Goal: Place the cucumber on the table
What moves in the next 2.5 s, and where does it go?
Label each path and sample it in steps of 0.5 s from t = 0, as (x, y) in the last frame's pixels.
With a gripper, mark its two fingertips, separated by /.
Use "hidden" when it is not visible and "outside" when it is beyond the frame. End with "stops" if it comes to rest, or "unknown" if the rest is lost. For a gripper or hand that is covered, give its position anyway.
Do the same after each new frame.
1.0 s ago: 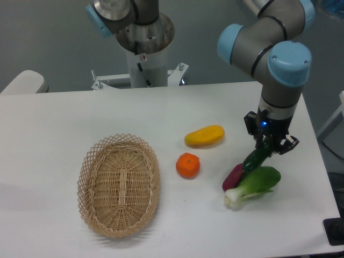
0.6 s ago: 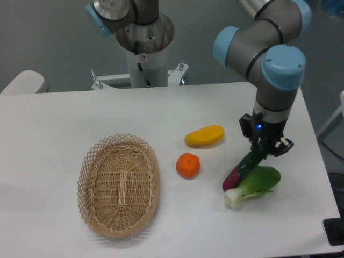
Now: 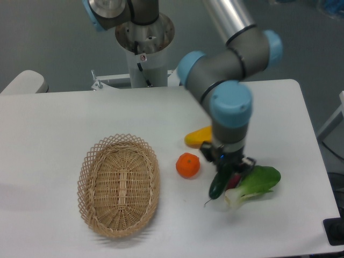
dark green cucumber: (222, 179) (189, 206) (186, 214) (184, 215) (185, 210) (185, 207)
gripper: (228, 172)/(222, 170) (192, 199)/(186, 198) (192, 207)/(186, 206) (204, 210)/(177, 204) (240, 206)/(207, 198) (286, 177)/(256, 160)

